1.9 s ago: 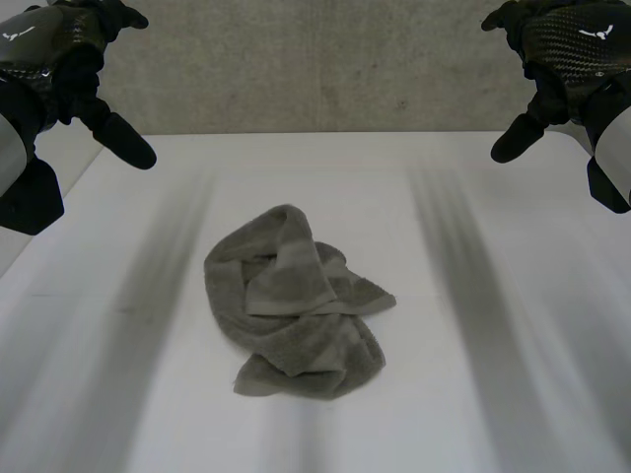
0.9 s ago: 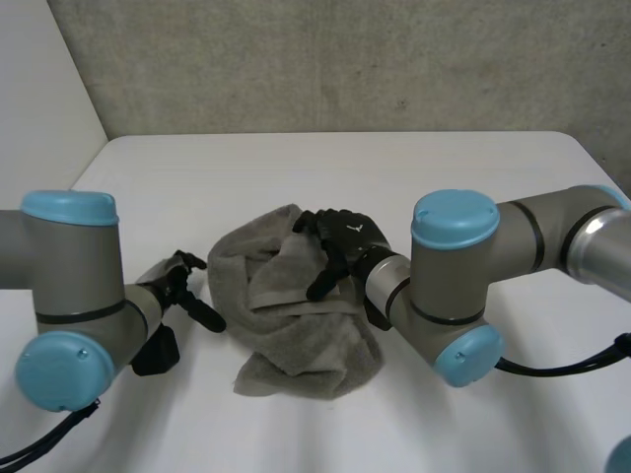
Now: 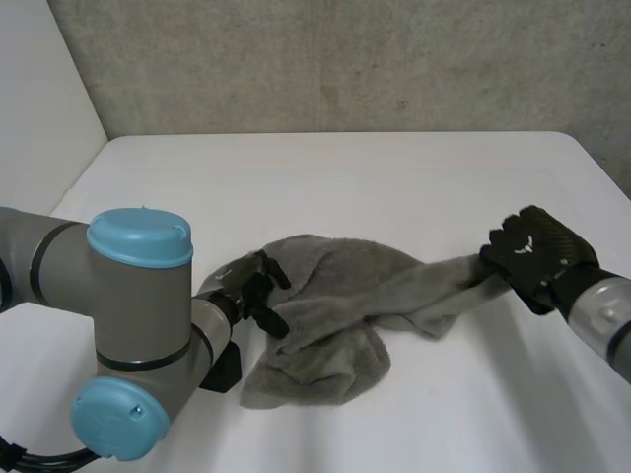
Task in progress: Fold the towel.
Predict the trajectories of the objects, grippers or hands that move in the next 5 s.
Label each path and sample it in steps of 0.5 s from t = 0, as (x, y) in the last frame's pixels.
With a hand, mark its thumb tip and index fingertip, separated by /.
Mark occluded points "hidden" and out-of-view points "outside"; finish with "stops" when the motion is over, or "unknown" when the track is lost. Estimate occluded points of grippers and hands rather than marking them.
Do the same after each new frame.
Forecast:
gray towel: (340, 310) (349, 313) (350, 313) (359, 246) (358, 266) (357, 283) stops
left hand: (284, 332)/(287, 286) (287, 362)/(297, 306) (276, 328)/(287, 298) (261, 277)/(280, 243) (276, 326)/(312, 249) (294, 302)/(346, 240) (289, 305)/(341, 263) (278, 310)/(332, 268) (269, 311)/(326, 265) (261, 312)/(321, 260) (253, 312)/(315, 256)
right hand: (527, 301)/(487, 260) (506, 279)/(474, 185) (434, 291)/(419, 266) (449, 258)/(430, 229) (472, 306)/(446, 272) (480, 333)/(450, 297) (480, 340)/(451, 303) stops

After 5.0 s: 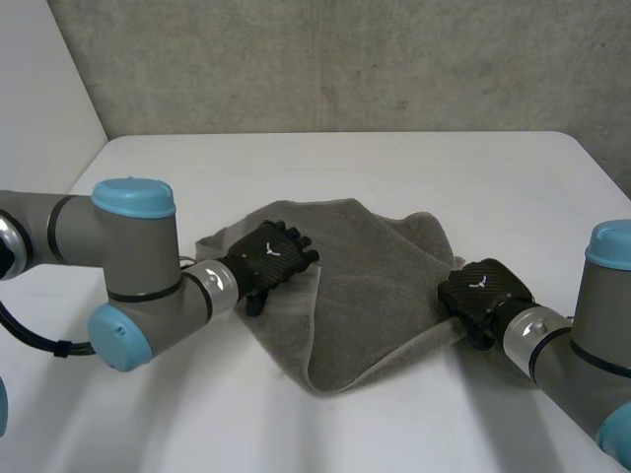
gray towel: (357, 286) (357, 286) (357, 281) (343, 284) (330, 287) (323, 246) (328, 250) (331, 273) (330, 275) (331, 285) (338, 301)
left hand: (253, 312)/(315, 256) (264, 322)/(323, 276) (268, 293)/(312, 256) (221, 293)/(252, 261) (173, 294)/(191, 265) (168, 265)/(183, 238) (170, 288)/(185, 258) (147, 298)/(162, 267) (136, 291)/(152, 261) (124, 275)/(140, 244) (117, 266)/(132, 236)
right hand: (479, 345)/(450, 306) (479, 351)/(449, 311) (484, 347)/(454, 310) (492, 314)/(461, 281) (499, 281)/(469, 252) (486, 265)/(458, 235) (479, 303)/(445, 244) (519, 335)/(485, 259) (512, 335)/(490, 295) (502, 317)/(483, 296) (494, 333)/(469, 300)

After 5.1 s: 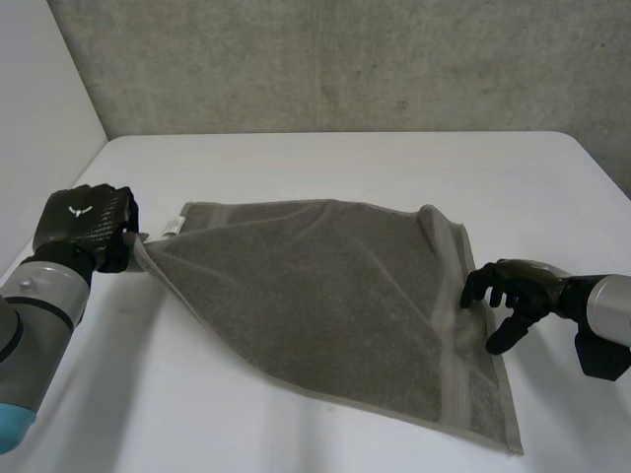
gray towel: (340, 305) (340, 305) (340, 305) (336, 301) (334, 298) (332, 292) (325, 272) (322, 219) (319, 158) (325, 164) (340, 268)
left hand: (117, 268)/(132, 237) (120, 262)/(135, 233) (125, 273)/(139, 242) (127, 276)/(142, 246) (127, 278)/(142, 248) (120, 287)/(136, 255) (102, 302)/(122, 268) (115, 243)/(132, 209) (135, 165)/(148, 131) (176, 180)/(188, 151) (147, 315)/(170, 285)
right hand: (492, 348)/(464, 305) (486, 425)/(442, 344) (483, 461)/(436, 375) (482, 414)/(447, 351) (482, 385)/(450, 331) (503, 362)/(470, 317) (569, 283)/(539, 258) (565, 217)/(540, 194) (545, 154)/(523, 128) (508, 175)/(487, 151) (561, 322)/(530, 306)

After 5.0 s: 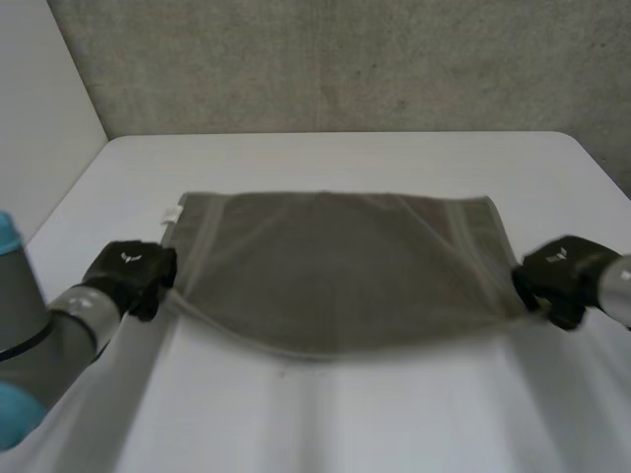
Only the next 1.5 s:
gray towel: (340, 268) (345, 281) (345, 256) (345, 261)
left hand: (147, 315)/(170, 285) (145, 282)/(169, 246) (188, 232)/(200, 205) (170, 249)/(184, 169)
right hand: (561, 322)/(530, 306) (541, 271)/(511, 239) (508, 217)/(491, 177) (533, 240)/(506, 157)

